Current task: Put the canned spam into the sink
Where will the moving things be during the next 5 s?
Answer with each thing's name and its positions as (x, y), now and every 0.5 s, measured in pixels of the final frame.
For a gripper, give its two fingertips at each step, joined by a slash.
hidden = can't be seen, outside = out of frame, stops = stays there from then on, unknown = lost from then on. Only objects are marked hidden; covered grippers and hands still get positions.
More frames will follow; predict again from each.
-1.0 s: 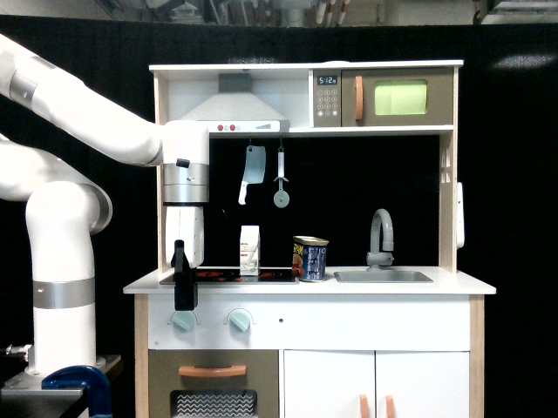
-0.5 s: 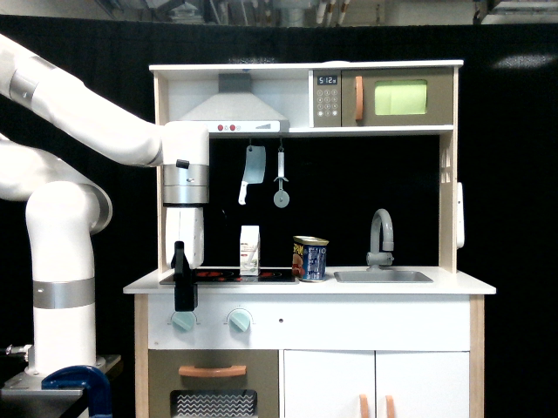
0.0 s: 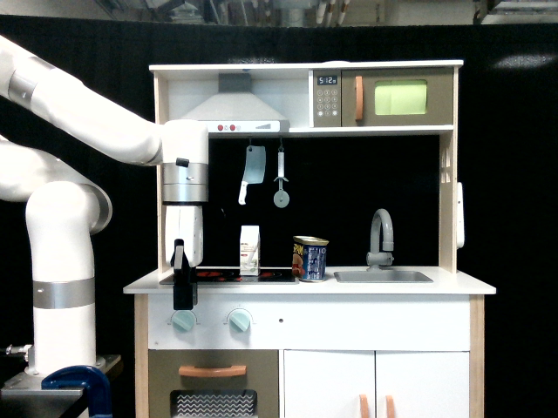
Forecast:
gripper: (189, 298)/(181, 305) (194, 276)/(192, 283) (222, 253)/(247, 255) (247, 243)/(292, 240) (269, 236)/(317, 238) (279, 233)/(325, 238) (288, 224)/(332, 229) (292, 227)/(335, 233) (295, 236)/(337, 241) (295, 242)/(337, 248) (293, 242)/(334, 248)

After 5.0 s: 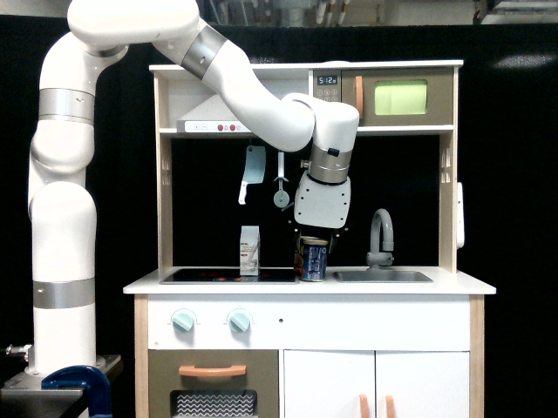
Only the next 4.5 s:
blue Spam can: (311, 259) (305, 258) (309, 252) (337, 249) (350, 250) (363, 255) (364, 260) (367, 280) stops
gripper: (293, 242)/(334, 248) (305, 247)/(313, 248) (313, 244)/(313, 244) (340, 241)/(340, 241) (354, 241)/(354, 241) (365, 246)/(365, 246) (350, 242)/(383, 247) (343, 241)/(384, 246) (327, 233)/(370, 239) (298, 213)/(344, 219)

